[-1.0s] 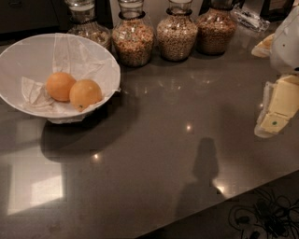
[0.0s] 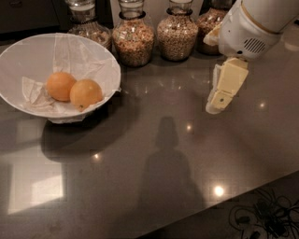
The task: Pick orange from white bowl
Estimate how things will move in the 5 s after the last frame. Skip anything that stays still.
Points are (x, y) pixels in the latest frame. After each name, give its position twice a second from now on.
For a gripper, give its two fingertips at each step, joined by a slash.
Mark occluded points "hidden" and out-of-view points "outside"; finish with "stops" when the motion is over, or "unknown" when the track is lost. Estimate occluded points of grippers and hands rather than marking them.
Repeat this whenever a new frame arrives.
robot gripper with yellow fingers: (211, 111)/(205, 41) (198, 106)/(191, 36) (185, 101)/(177, 32) (150, 97)/(141, 24) (134, 92)/(122, 19) (120, 102)/(113, 31) (102, 108)/(101, 43) (90, 108)/(95, 50) (87, 106)/(95, 49) (87, 102)/(96, 51) (85, 101)/(93, 56)

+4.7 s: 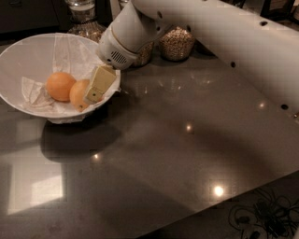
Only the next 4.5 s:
orange: (86, 95) (86, 95) (86, 95) (86, 95) (86, 95) (86, 95) (85, 95) (84, 93) (79, 87) (75, 75)
robot gripper with yellow fingers: (87, 101)/(96, 52) (84, 101)/(92, 58) (81, 103)/(88, 63) (78, 107)/(84, 70) (78, 109)/(82, 75) (78, 108)/(82, 79) (78, 108)/(82, 81) (77, 106)/(80, 79) (73, 99)/(75, 70) (71, 89)/(69, 57)

